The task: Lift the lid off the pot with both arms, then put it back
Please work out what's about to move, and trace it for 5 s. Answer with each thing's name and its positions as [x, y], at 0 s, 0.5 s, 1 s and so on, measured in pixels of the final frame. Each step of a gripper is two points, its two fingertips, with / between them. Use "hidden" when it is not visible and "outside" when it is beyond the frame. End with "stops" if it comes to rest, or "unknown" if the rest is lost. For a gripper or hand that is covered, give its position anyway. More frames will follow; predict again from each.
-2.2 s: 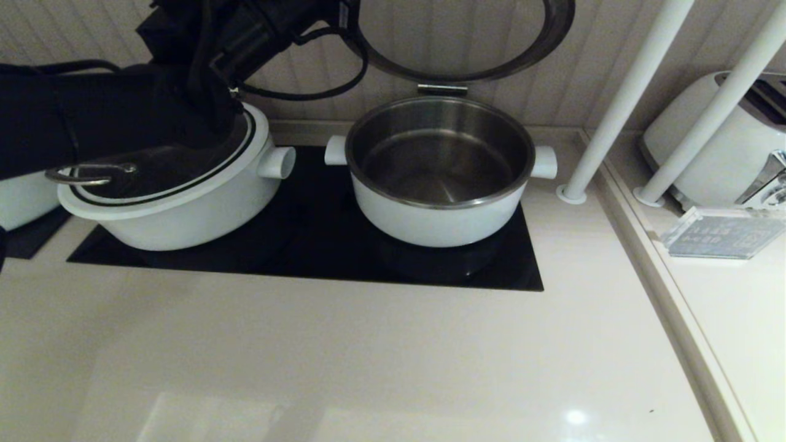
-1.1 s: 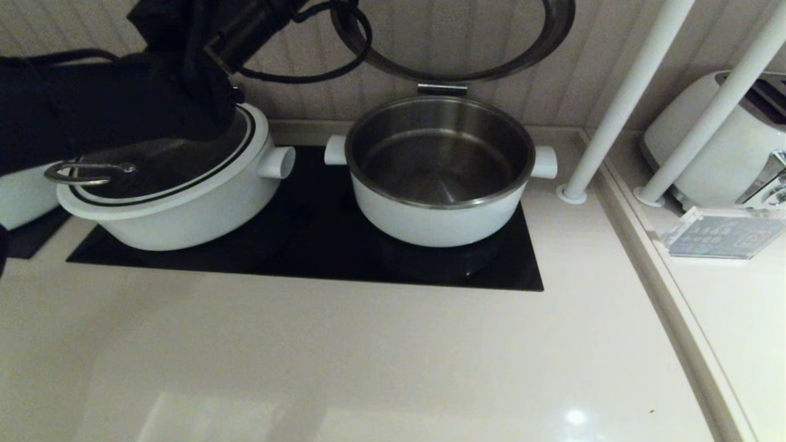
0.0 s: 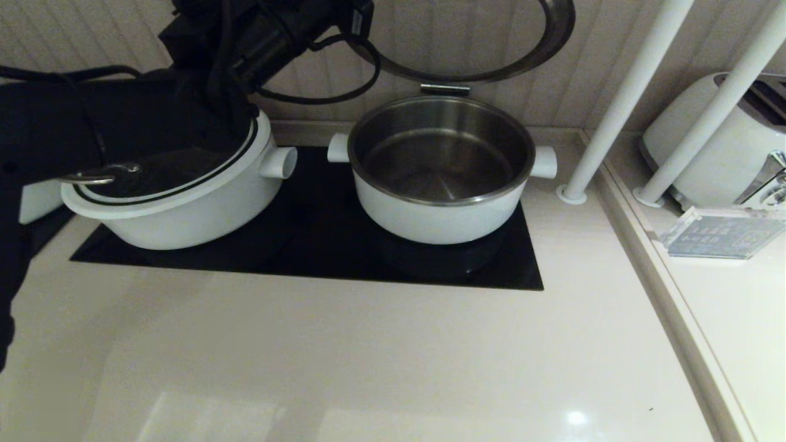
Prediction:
glass pot lid with white rim: [456, 22] [457, 22] [456, 22] [457, 23] [458, 25] [459, 28] [459, 32] [459, 37] [461, 54] [458, 84] [454, 118]
robot's left gripper: outside outside outside outside outside outside outside outside [387, 19]/[389, 21] [389, 63]/[391, 65] [390, 101]/[392, 103]

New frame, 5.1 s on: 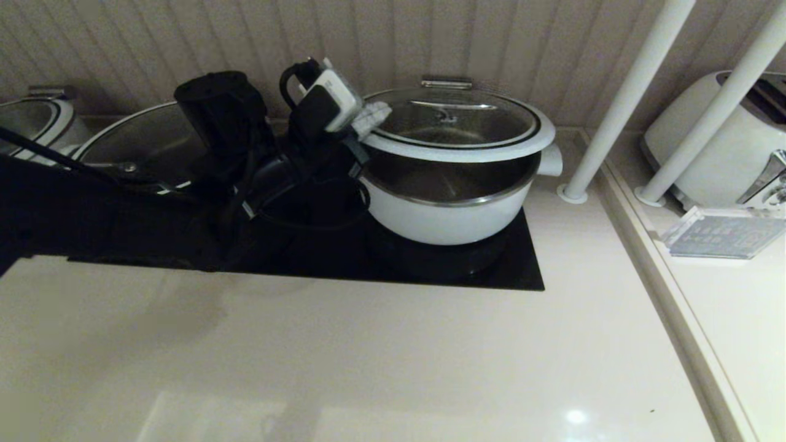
glass pot lid with white rim: [453, 123] [447, 137] [443, 148] stops
robot's left gripper: [390, 104]/[392, 106] [390, 135]/[391, 137] [388, 176]/[390, 178] [387, 189]/[388, 190] [343, 174]/[344, 175] [208, 177]/[210, 178] [130, 237]/[133, 238] [99, 319]/[103, 320] outside outside outside

